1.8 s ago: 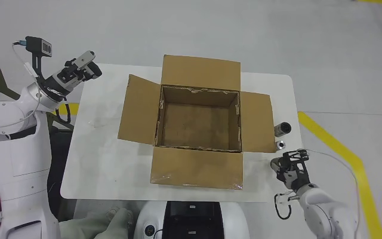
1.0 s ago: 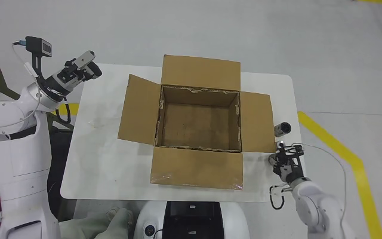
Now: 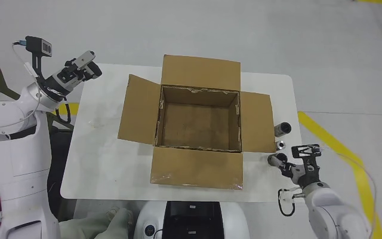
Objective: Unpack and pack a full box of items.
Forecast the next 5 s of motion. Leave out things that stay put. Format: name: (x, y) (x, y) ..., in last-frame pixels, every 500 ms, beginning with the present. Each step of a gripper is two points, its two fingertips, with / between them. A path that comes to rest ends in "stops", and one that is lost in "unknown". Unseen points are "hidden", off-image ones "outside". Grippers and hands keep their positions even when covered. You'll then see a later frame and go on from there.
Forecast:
dark metal tube: (278, 159) (278, 159) (278, 159) (278, 159) (280, 159) (288, 153) (293, 134) (266, 115) (242, 107) (226, 106) (209, 105)
robot's right gripper: (270, 158)/(309, 154) (268, 166)/(305, 163) (266, 163)/(301, 161) (263, 161)/(295, 159) (272, 158)/(284, 157) (278, 155)/(291, 154) (289, 133)/(306, 131) (256, 114)/(271, 110) (226, 108)/(240, 102) (227, 108)/(240, 102) (208, 105)/(220, 99)

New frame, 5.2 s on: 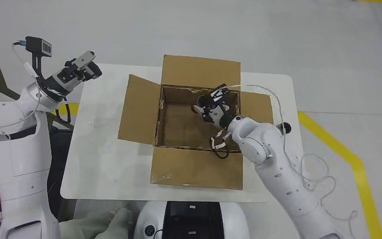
dark metal tube: (202, 104) (186, 110) (181, 118) stops
robot's right gripper: (194, 106)/(205, 99) (178, 113)/(187, 105) (175, 119)/(184, 112) (171, 124)/(187, 108) (171, 117)/(198, 94) (188, 117)/(216, 103) (214, 121)/(245, 106) (245, 134)/(280, 118) (250, 137)/(285, 121) (259, 137)/(295, 124) (279, 151)/(314, 143)

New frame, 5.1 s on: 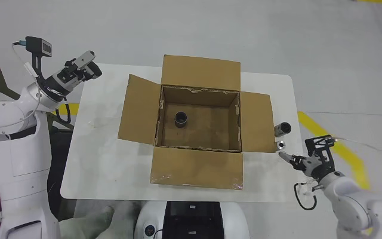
small silver cylinder: (279, 145) (279, 145) (279, 145) (279, 145) (280, 145) (287, 142) (299, 131) (258, 118) (239, 116) (238, 117) (207, 115)
robot's right gripper: (278, 154)/(312, 146) (271, 155)/(301, 148) (268, 150)/(297, 146) (268, 145)/(293, 142) (272, 140)/(283, 139) (280, 140)/(288, 139) (292, 126)/(301, 125) (250, 115)/(258, 111) (229, 114)/(237, 109) (227, 115)/(235, 110) (196, 118)/(202, 111)

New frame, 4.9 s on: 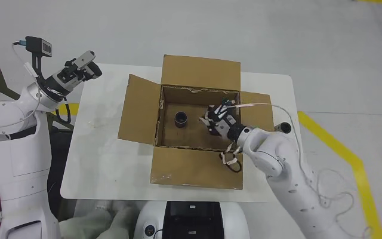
small silver cylinder: (209, 115) (197, 114) (195, 116) (197, 119) stops
robot's right gripper: (200, 118)/(206, 111) (189, 116)/(195, 110) (187, 116)/(192, 111) (190, 119)/(195, 114) (187, 125)/(200, 109) (187, 120)/(208, 99) (196, 126)/(218, 102) (227, 129)/(251, 109) (257, 133)/(286, 119) (254, 133)/(285, 119) (257, 133)/(289, 119)

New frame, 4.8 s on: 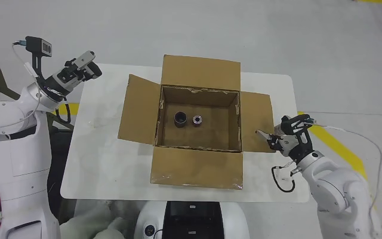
dark metal tube: (282, 129) (282, 129) (282, 129) (282, 129) (282, 129) (283, 127) (290, 121) (299, 107) (265, 103) (235, 107) (216, 116)
robot's right gripper: (254, 133)/(285, 119) (275, 132)/(309, 125) (278, 133)/(305, 131) (273, 133)/(301, 131) (270, 129)/(297, 128) (276, 125)/(287, 124) (283, 118)/(296, 117) (290, 104)/(305, 102) (258, 100)/(272, 95) (224, 108)/(236, 100) (207, 118)/(218, 111)

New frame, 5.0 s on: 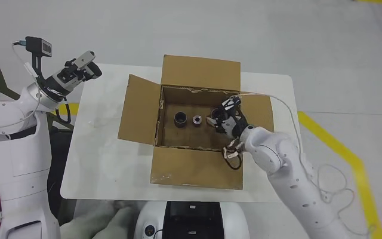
cardboard box flap: (258, 122) (258, 122) (258, 122) (258, 122) (258, 122) (258, 122) (258, 122) (258, 122) (258, 121) (255, 118) (237, 118)
robot's right gripper: (207, 118)/(218, 111) (206, 121)/(217, 114) (202, 122)/(222, 111) (197, 117)/(227, 99) (213, 118)/(234, 104) (264, 106)/(275, 108) (281, 109)/(290, 116) (271, 118)/(279, 127) (267, 117)/(270, 125) (268, 113)/(267, 115) (235, 119)/(240, 115)

